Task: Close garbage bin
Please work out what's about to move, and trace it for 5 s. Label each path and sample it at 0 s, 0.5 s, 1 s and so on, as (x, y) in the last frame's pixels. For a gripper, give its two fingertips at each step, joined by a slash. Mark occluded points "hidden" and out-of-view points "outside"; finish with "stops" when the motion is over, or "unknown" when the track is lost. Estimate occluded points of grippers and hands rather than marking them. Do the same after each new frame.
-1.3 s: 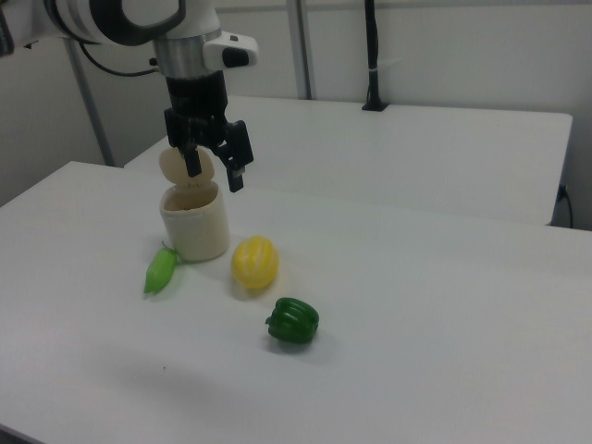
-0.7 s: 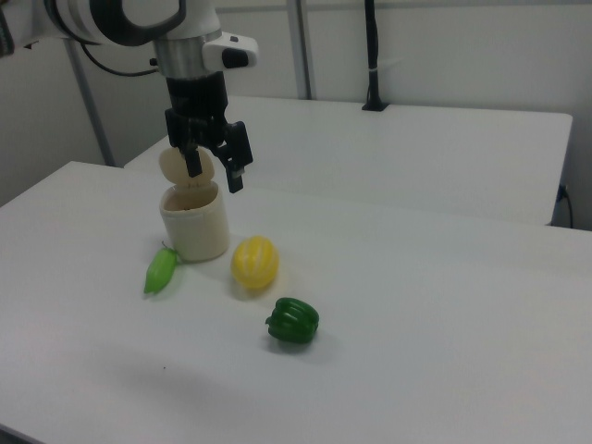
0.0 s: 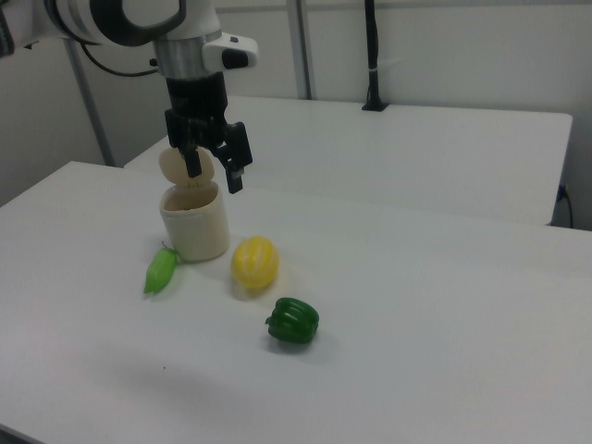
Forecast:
gripper: (235, 190)/(198, 176) (235, 190)/(198, 176) (225, 194)/(209, 188) (216, 194)/(215, 194) (206, 183)/(206, 183) (189, 157)/(189, 157) (192, 152)/(192, 152) (195, 144)/(195, 144) (185, 128)/(184, 128) (189, 136)/(188, 136) (182, 136)/(182, 136)

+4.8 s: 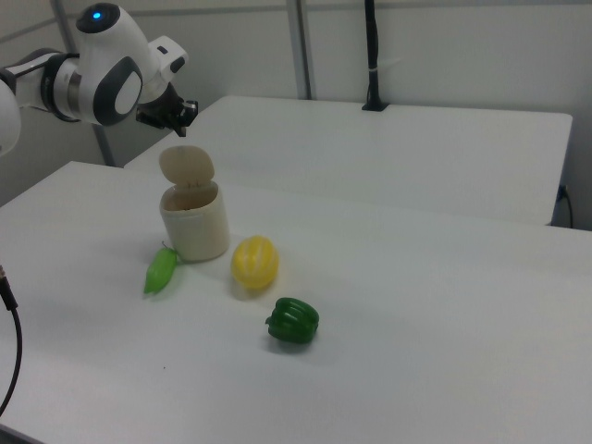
cream garbage bin lid: (187, 166) (187, 166) (186, 168) (186, 172) (187, 183) (189, 193) stops
gripper: (184, 133)/(184, 133) (184, 139)/(184, 139) (186, 142)/(185, 142) (184, 155)/(184, 155) (188, 174)/(188, 174) (189, 194)/(189, 194) (190, 199)/(189, 199) (190, 199)/(190, 199) (194, 184)/(194, 184) (198, 188)/(196, 188) (226, 187)/(197, 180)

